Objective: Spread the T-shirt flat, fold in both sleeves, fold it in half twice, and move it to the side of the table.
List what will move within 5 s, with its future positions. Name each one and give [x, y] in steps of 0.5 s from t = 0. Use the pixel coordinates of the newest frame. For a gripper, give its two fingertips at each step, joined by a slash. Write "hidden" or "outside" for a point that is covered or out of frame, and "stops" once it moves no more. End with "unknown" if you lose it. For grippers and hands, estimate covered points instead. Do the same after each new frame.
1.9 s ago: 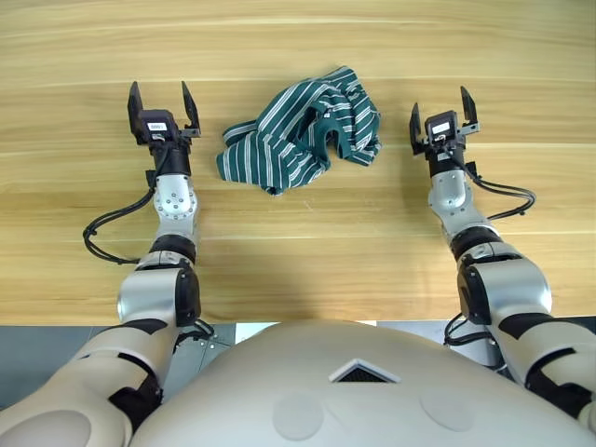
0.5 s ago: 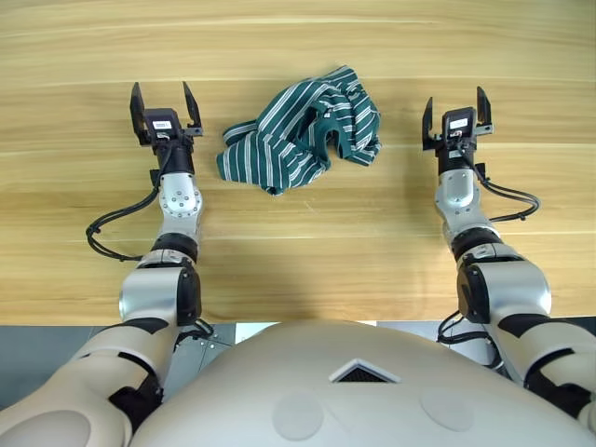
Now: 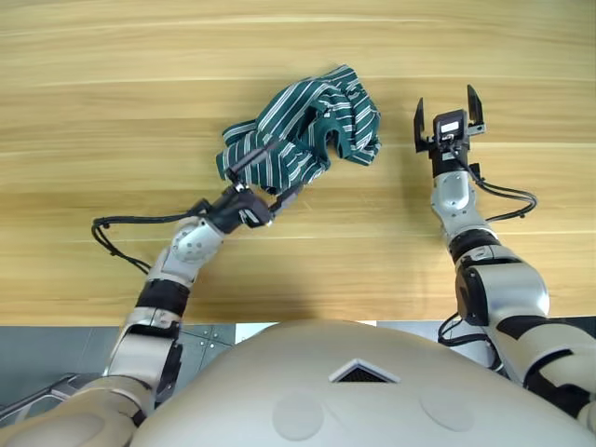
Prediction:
green striped T-shirt: [304, 131] [304, 131] [302, 126] [302, 126] [301, 127] [299, 127] [289, 125] [285, 123] [282, 121] [280, 120] [287, 103]
left gripper: [278, 139]/[304, 182] [273, 162]/[290, 194] [253, 141]/[278, 174] [252, 137]/[273, 170] [245, 135]/[259, 163] [240, 136]/[244, 145] [191, 110]/[195, 114] [178, 100]/[183, 103] [177, 95]/[182, 98] [175, 90]/[181, 93] outside
right gripper: [422, 97]/[468, 84] [407, 101]/[453, 87] [403, 99]/[448, 86] [403, 99]/[447, 85] [391, 99]/[435, 80] [358, 126]/[397, 91] [349, 150]/[380, 114] [351, 145]/[376, 115] [355, 134]/[374, 110] [359, 122]/[371, 106] outside

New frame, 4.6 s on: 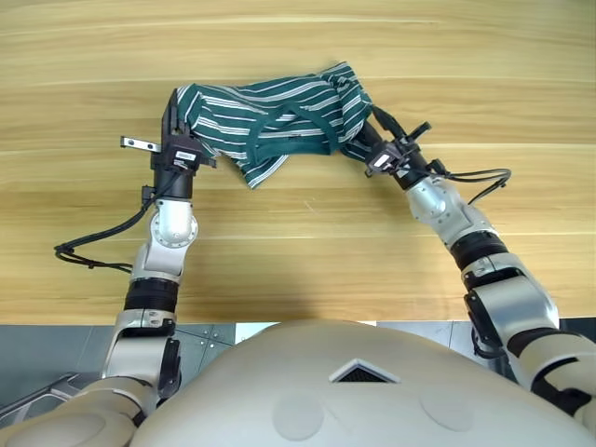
green striped T-shirt: [279, 119] [289, 98] [299, 78] [309, 41] [311, 50] [305, 126] [299, 133] [299, 136] [309, 136] [328, 140] [329, 142]
left gripper: [175, 89]/[181, 92] outside outside outside outside [211, 167]/[217, 173] [172, 176]/[186, 183] [144, 165]/[163, 174] [154, 140]/[174, 150] [146, 144]/[164, 153] [143, 145]/[162, 154]
right gripper: [359, 120]/[371, 105] outside outside outside outside [409, 181]/[412, 170] [415, 173]/[428, 153] [422, 140]/[441, 119] [428, 143]/[442, 125] [429, 164]/[444, 146] [371, 203]/[381, 184]

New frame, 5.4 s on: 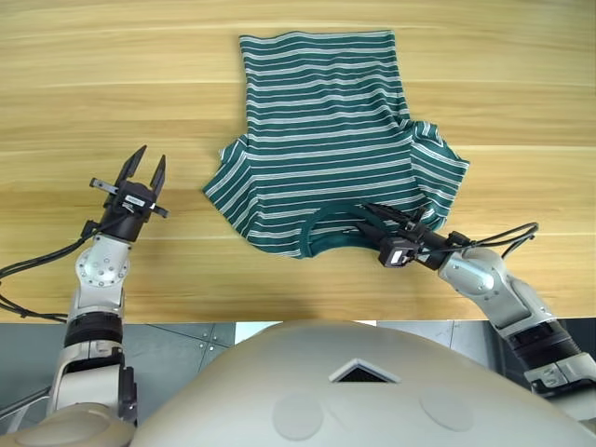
left gripper: [146, 144]/[165, 155] [158, 156]/[174, 168] [209, 183]/[213, 198] [219, 174]/[226, 194] [214, 172]/[217, 183] [215, 170]/[216, 177] [233, 159]/[235, 165] [265, 157]/[267, 163] [293, 159]/[296, 167] [296, 182]/[308, 206] [255, 158]/[277, 191]
right gripper: [355, 223]/[363, 204] [455, 34]/[495, 14] [480, 3]/[521, 0] [480, 9]/[518, 0] [480, 15]/[517, 2] [482, 15]/[518, 3] [473, 21]/[508, 9] [462, 29]/[495, 18] [453, 36]/[486, 25] [482, 79]/[516, 60] [465, 180]/[483, 162]

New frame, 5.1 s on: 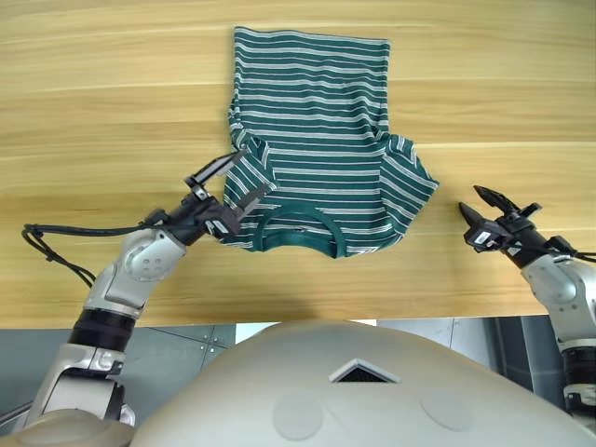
left gripper: [245, 151]/[268, 185] [251, 174]/[274, 206] [253, 174]/[276, 207] [251, 167]/[275, 201] [250, 163]/[275, 196] [250, 163]/[273, 196] [233, 150]/[252, 179] [233, 144]/[258, 173] [239, 148]/[268, 179] [239, 166]/[264, 197] [232, 206]/[239, 237]
right gripper: [459, 202]/[473, 185] [429, 188]/[436, 169] [422, 180]/[424, 169] [397, 169]/[398, 162] [367, 166]/[369, 158] [350, 185]/[358, 170] [375, 177]/[388, 157] [380, 164]/[395, 145] [384, 147]/[399, 128] [403, 132]/[422, 113] [448, 121]/[474, 100]

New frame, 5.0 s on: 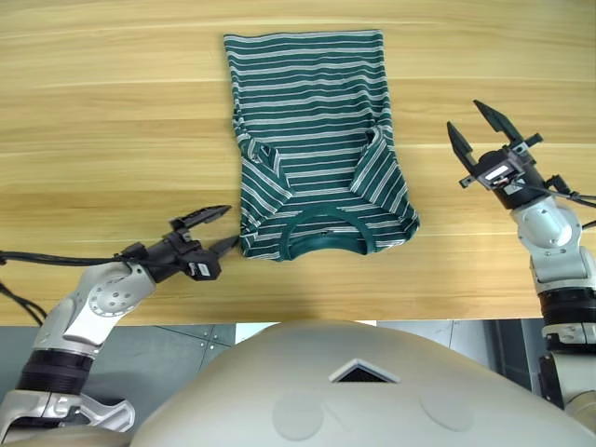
green striped T-shirt: [319, 144] [321, 146] [321, 147] [320, 146] [318, 145] [316, 150] [320, 121] [322, 98] [322, 93] [321, 88] [315, 107]
left gripper: [232, 206]/[239, 237] [255, 219]/[258, 242] [264, 233]/[264, 238] [260, 225]/[260, 231] [255, 223]/[255, 228] [242, 230]/[242, 235] [240, 145]/[242, 150] [217, 75]/[223, 80] [176, 56]/[187, 62] [135, 37]/[150, 44] [145, 21]/[165, 34]
right gripper: [448, 121]/[474, 100] [449, 140]/[472, 117] [441, 213]/[450, 194] [413, 223]/[416, 203] [404, 221]/[406, 207] [406, 214]/[407, 205] [409, 133]/[410, 127] [381, 90]/[381, 79] [332, 104]/[331, 86] [283, 117]/[280, 92] [298, 113]/[311, 79]

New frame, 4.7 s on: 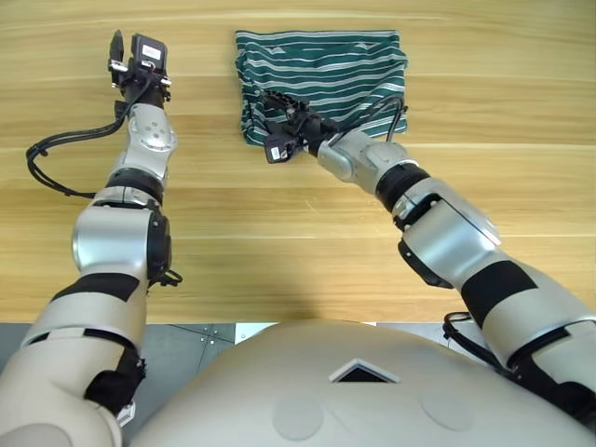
green striped T-shirt: [321, 86] [311, 121] [302, 156] [284, 145] [259, 136] [253, 133] [292, 144] [299, 150] [298, 153] [302, 155] [305, 155]
left gripper: [118, 30]/[136, 37] [162, 16]/[185, 33] [206, 2]/[234, 28] [276, 84]/[283, 108] [226, 92]/[246, 113] [120, 18]/[166, 22] [102, 0]/[149, 5] [151, 87]/[174, 102] [207, 176]/[206, 200] [246, 188]/[240, 212] [267, 197]/[261, 220]
right gripper: [264, 123]/[260, 95] [322, 107]/[345, 68] [380, 90]/[429, 41] [368, 95]/[399, 58] [321, 161]/[331, 132] [276, 191]/[274, 167] [341, 195]/[340, 171] [370, 204]/[372, 179] [376, 214]/[382, 188] [359, 221]/[362, 194] [352, 222]/[351, 195]

